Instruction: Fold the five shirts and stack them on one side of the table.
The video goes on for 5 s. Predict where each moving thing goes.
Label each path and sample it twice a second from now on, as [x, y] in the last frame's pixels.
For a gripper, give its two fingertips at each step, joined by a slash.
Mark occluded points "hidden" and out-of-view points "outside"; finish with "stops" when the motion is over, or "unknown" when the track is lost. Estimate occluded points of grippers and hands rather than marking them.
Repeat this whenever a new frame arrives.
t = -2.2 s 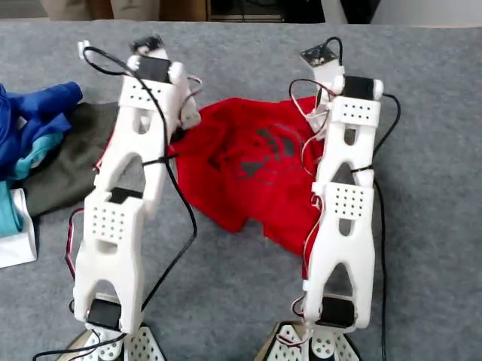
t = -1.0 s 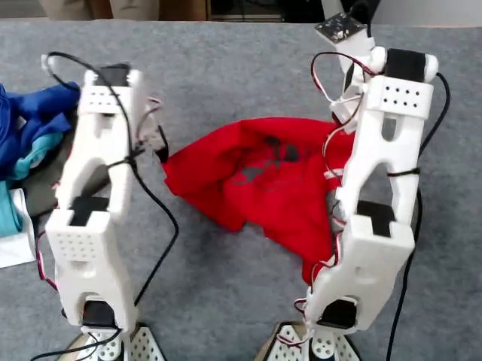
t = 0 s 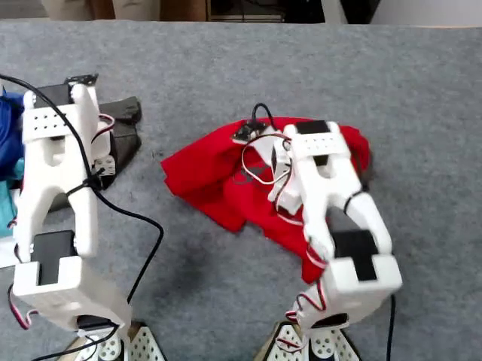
red t-shirt: [271, 177] [279, 189] [286, 201] [293, 208] [300, 214] [305, 220] stops
left gripper: [81, 189]/[104, 190] [73, 194]/[95, 194] [65, 200]/[85, 199] [92, 210]/[113, 209] [120, 219]/[141, 220] [143, 225]/[165, 226] [146, 215]/[171, 211] [154, 210]/[183, 203] [175, 222]/[203, 217] [179, 220]/[198, 217] [168, 218]/[189, 217]
right gripper: [286, 208]/[297, 202] [310, 225]/[319, 221] [334, 242]/[341, 240] [352, 255]/[359, 254] [370, 267]/[377, 268] [384, 278]/[391, 280] [383, 278]/[391, 281] [383, 279]/[390, 281] [383, 279]/[390, 281] [383, 279]/[391, 281] [386, 279]/[396, 281]

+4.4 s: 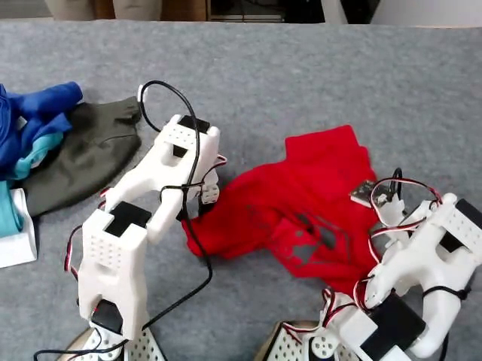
left gripper: [182, 220]/[200, 217] [171, 218]/[191, 217] [160, 217]/[182, 217] [156, 232]/[179, 230] [161, 226]/[187, 223] [174, 223]/[192, 223] [182, 224]/[190, 226] [173, 192]/[182, 194] [151, 173]/[170, 173] [145, 180]/[166, 181] [143, 192]/[165, 195]
right gripper: [383, 279]/[390, 281] [386, 279]/[395, 281] [389, 278]/[400, 281] [378, 256]/[397, 259] [378, 256]/[397, 259] [378, 256]/[397, 259] [378, 256]/[397, 259] [396, 208]/[416, 203] [359, 150]/[381, 145] [345, 139]/[362, 136] [340, 141]/[352, 138]

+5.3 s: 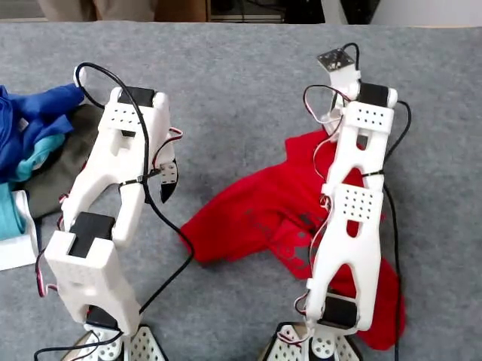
red t-shirt: [307, 221] [317, 213] [328, 207] [332, 206] stops
left gripper: [142, 199]/[163, 203] [154, 199]/[177, 203] [194, 174]/[218, 176] [224, 177]/[246, 180] [241, 195]/[258, 200] [252, 198]/[264, 202] [249, 196]/[259, 200] [247, 195]/[254, 198] [242, 173]/[251, 176] [236, 154]/[251, 157] [239, 156]/[258, 159]
right gripper: [337, 141]/[345, 139] [376, 124]/[384, 123] [408, 122]/[415, 123] [419, 123]/[426, 125] [418, 123]/[425, 125] stops

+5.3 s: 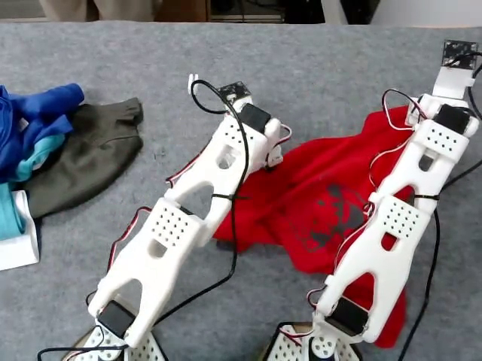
red t-shirt: [333, 209] [333, 209] [324, 198] [322, 196] [323, 198] [323, 198] [323, 199] [323, 200] [323, 200] [321, 199] [318, 196]
left gripper: [250, 166]/[269, 171] [262, 162]/[269, 165] [239, 120]/[245, 122] [218, 100]/[232, 100] [217, 114]/[236, 115] [230, 142]/[248, 145] [228, 135]/[245, 137] [225, 127]/[242, 128] [233, 129]/[243, 130] [237, 124]/[243, 125] [234, 110]/[241, 110]
right gripper: [414, 123]/[421, 125] [414, 123]/[421, 125] [413, 122]/[419, 123] [412, 121]/[419, 123] [412, 121]/[418, 123] [411, 121]/[418, 123] [411, 121]/[418, 123] [411, 121]/[418, 123] [411, 121]/[418, 123] [407, 118]/[414, 119] [401, 112]/[408, 113]

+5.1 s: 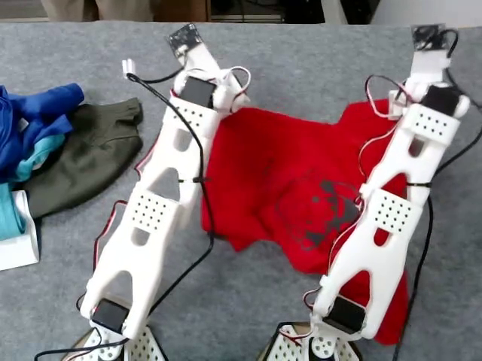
red t-shirt: [317, 196] [318, 156] [305, 102] [318, 177] [308, 214] [294, 241] [275, 170] [260, 153] [257, 155] [256, 161] [258, 183]
left gripper: [233, 108]/[240, 108] [212, 63]/[220, 64] [94, 4]/[110, 0] [92, 88]/[111, 86] [70, 132]/[89, 128] [43, 165]/[60, 160] [93, 93]/[107, 89] [116, 59]/[129, 55] [124, 58]/[135, 57] [141, 71]/[150, 71] [160, 112]/[169, 111]
right gripper: [400, 111]/[407, 112] [447, 47]/[456, 48] [476, 34]/[480, 38] [476, 134]/[480, 137] [476, 174]/[480, 177] [475, 199]/[480, 203] [454, 74]/[464, 76] [399, 49]/[409, 47] [380, 56]/[390, 54] [380, 73]/[389, 71] [382, 116]/[390, 114]

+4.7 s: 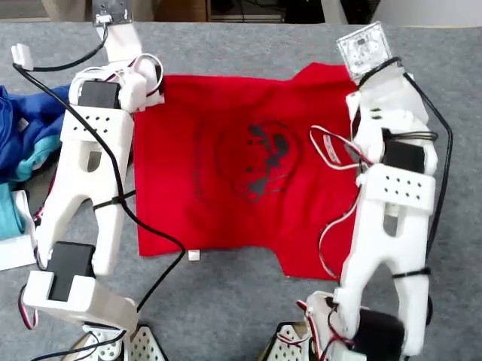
red t-shirt: [256, 165] [260, 195] [268, 205] [270, 207] [270, 207] [270, 208] [266, 212] [266, 212] [265, 208] [264, 200] [264, 199]
left gripper: [151, 78]/[160, 77] [166, 134]/[174, 134] [158, 186]/[166, 187] [156, 212]/[165, 213] [155, 221]/[165, 222] [154, 227]/[163, 229] [137, 218]/[163, 219] [142, 190]/[164, 190] [153, 185]/[162, 186] [152, 163]/[160, 164] [141, 146]/[158, 146]
right gripper: [381, 82]/[390, 80] [382, 139]/[390, 136] [384, 196]/[392, 194] [373, 228]/[382, 226] [370, 238]/[378, 237] [369, 244]/[377, 243] [360, 241]/[379, 222] [358, 205]/[373, 187] [351, 171]/[366, 163] [355, 153]/[367, 147] [360, 145]/[377, 137]

